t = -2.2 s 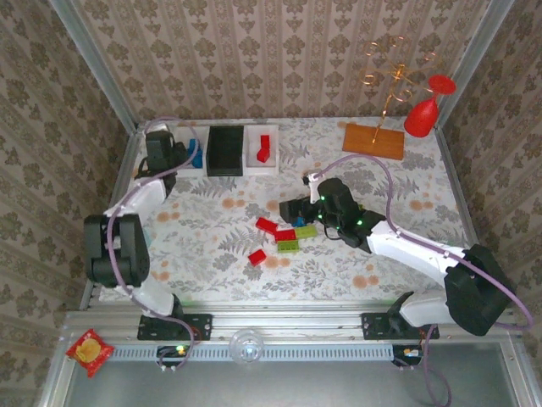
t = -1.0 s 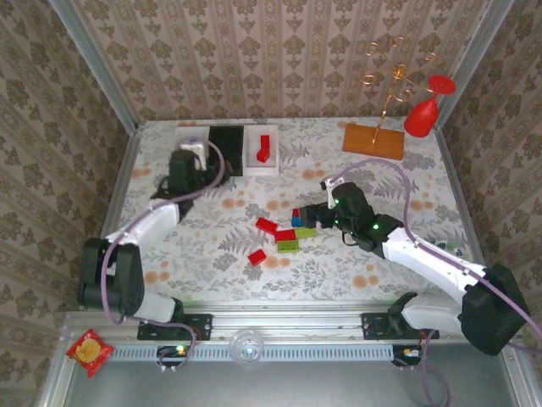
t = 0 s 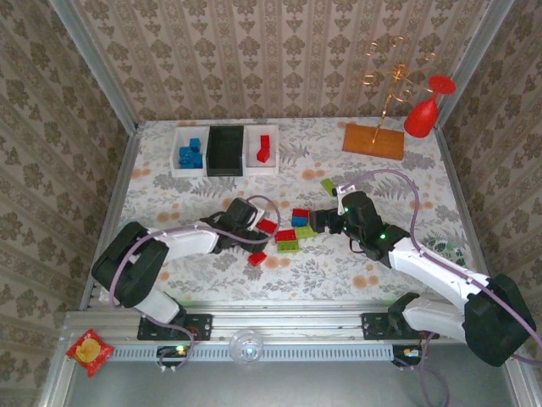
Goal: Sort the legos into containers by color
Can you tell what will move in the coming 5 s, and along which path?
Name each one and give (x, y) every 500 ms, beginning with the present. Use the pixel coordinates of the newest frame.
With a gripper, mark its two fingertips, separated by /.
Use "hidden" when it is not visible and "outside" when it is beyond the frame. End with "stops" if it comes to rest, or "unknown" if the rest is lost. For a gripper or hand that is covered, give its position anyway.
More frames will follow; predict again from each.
red lego brick: (267, 226) (270, 215) hidden hidden hidden hidden (256, 161) stops
robot's left gripper: (243, 229)/(262, 239) (255, 211)/(273, 221) (260, 207)/(269, 211) (256, 171)/(264, 172) (255, 145)/(269, 147) (262, 165)/(279, 171) (269, 243)/(280, 255) (277, 244)/(287, 256) (285, 239)/(295, 257) (286, 237)/(294, 250) (284, 239)/(289, 246)
robot's right gripper: (314, 213)/(342, 207) (314, 213)/(342, 207) (314, 214)/(342, 208) (313, 213)/(341, 207) (312, 213)/(340, 207) (318, 210)/(347, 206) (323, 209)/(352, 205) (322, 209)/(351, 206) (321, 211)/(349, 207) (329, 211)/(358, 209) (331, 210)/(360, 209)

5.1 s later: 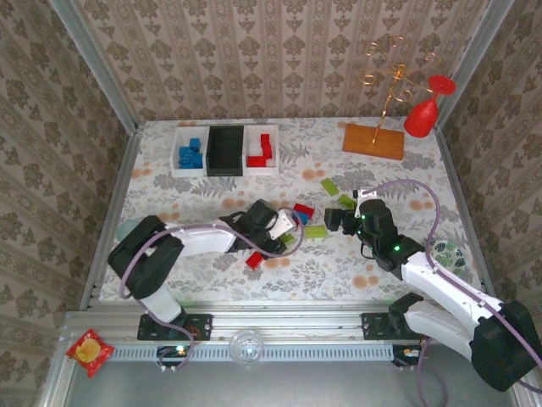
green lego brick: (285, 238) (224, 161) (229, 154) (227, 153) (226, 151) stops
green lego brick: (315, 231) (315, 231) (315, 231) hidden hidden hidden hidden (243, 161) (228, 148) (229, 160) (229, 159)
robot's left gripper: (278, 240)/(283, 247) (222, 171)/(231, 172) (217, 141)/(230, 141) (228, 162)/(246, 163) (221, 196)/(242, 199) (223, 197)/(243, 200) (213, 202)/(234, 203) (192, 199)/(212, 194) (190, 199)/(211, 194) (190, 199)/(210, 194) (208, 201)/(227, 199)
robot's right gripper: (331, 209)/(360, 208) (329, 209)/(358, 208) (328, 209)/(356, 207) (321, 215)/(349, 212) (303, 235)/(332, 228) (305, 233)/(330, 229) (306, 217)/(324, 214) (238, 163)/(255, 160) (222, 147)/(237, 144) (222, 139)/(241, 137) (290, 159)/(314, 158)

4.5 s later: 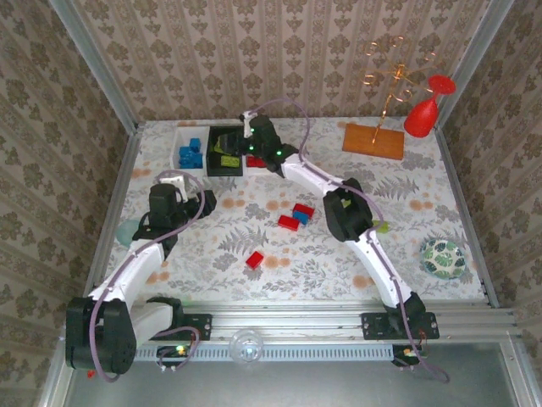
green lego brick: hidden hidden (329, 187) (329, 187) (334, 186) (323, 177) (285, 161) (237, 143) (228, 147) (228, 155) (228, 155)
robot's left gripper: (190, 199)/(210, 194) (208, 201)/(228, 199) (217, 201)/(237, 202) (217, 200)/(237, 201) (217, 200)/(237, 201) (216, 199)/(236, 200) (195, 199)/(216, 196) (194, 199)/(215, 196) (194, 199)/(215, 196) (208, 200)/(228, 200) (222, 201)/(242, 203)
robot's right gripper: (222, 139)/(241, 137) (291, 159)/(316, 158) (326, 184)/(348, 183) (325, 189)/(344, 188) (329, 186)/(342, 186) (328, 184)/(337, 184) (248, 153)/(257, 153) (226, 142)/(234, 142) (218, 131)/(232, 132) (263, 153)/(282, 152) (349, 210)/(373, 213)

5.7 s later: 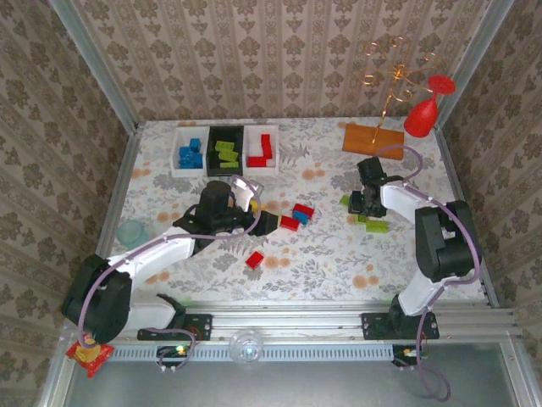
green lego brick: (362, 213) (315, 190) (268, 168) (228, 147) (220, 147) stops
robot's left gripper: (266, 208)/(280, 218) (259, 203)/(275, 213) (204, 194)/(225, 193) (198, 196)/(219, 194) (198, 195)/(219, 193) (223, 199)/(242, 202) (237, 201)/(256, 207) (238, 201)/(257, 207) (238, 201)/(257, 206) (236, 200)/(255, 206) (206, 196)/(227, 196)
robot's right gripper: (355, 209)/(369, 211) (354, 208)/(364, 209) (270, 164)/(279, 163) (224, 147)/(232, 145) (219, 142)/(232, 139) (288, 153)/(307, 151) (355, 206)/(380, 211) (361, 219)/(389, 226) (364, 222)/(389, 227) (356, 221)/(374, 224) (263, 169)/(279, 169)

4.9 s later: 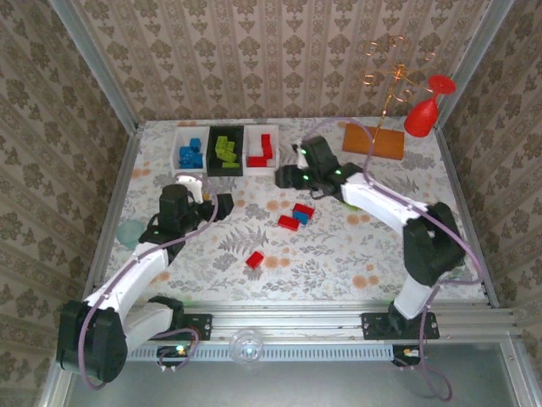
green lego brick: (351, 203) hidden hidden hidden (351, 203) hidden hidden (361, 199) hidden (236, 151) (230, 150)
robot's left gripper: (209, 196)/(230, 196) (202, 196)/(223, 195) (201, 196)/(222, 195) (208, 197)/(228, 197) (242, 201)/(260, 206) (246, 200)/(265, 206) (245, 199)/(264, 205) (241, 196)/(261, 202) (206, 199)/(227, 198) stops
robot's right gripper: (280, 178)/(296, 178) (225, 142)/(239, 142) (216, 140)/(235, 139) (261, 154)/(283, 152) (338, 205)/(363, 202) (347, 210)/(368, 206) (352, 202)/(368, 202) (353, 201)/(363, 201) (273, 179)/(282, 177) (230, 146)/(238, 145) (227, 142)/(242, 140)

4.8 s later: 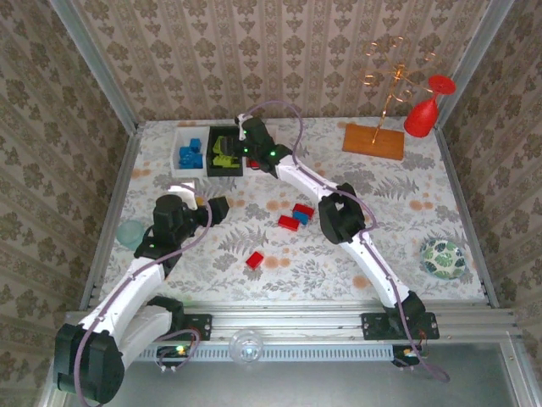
robot's left gripper: (203, 198)/(224, 198) (218, 203)/(238, 204) (266, 215)/(286, 225) (290, 208)/(308, 219) (292, 211)/(309, 221) (294, 210)/(309, 220) (288, 209)/(302, 216) (266, 189)/(283, 194) (281, 206)/(299, 215) stops
robot's right gripper: (224, 141)/(237, 140) (251, 147)/(269, 145) (330, 188)/(357, 188) (351, 190)/(381, 192) stops

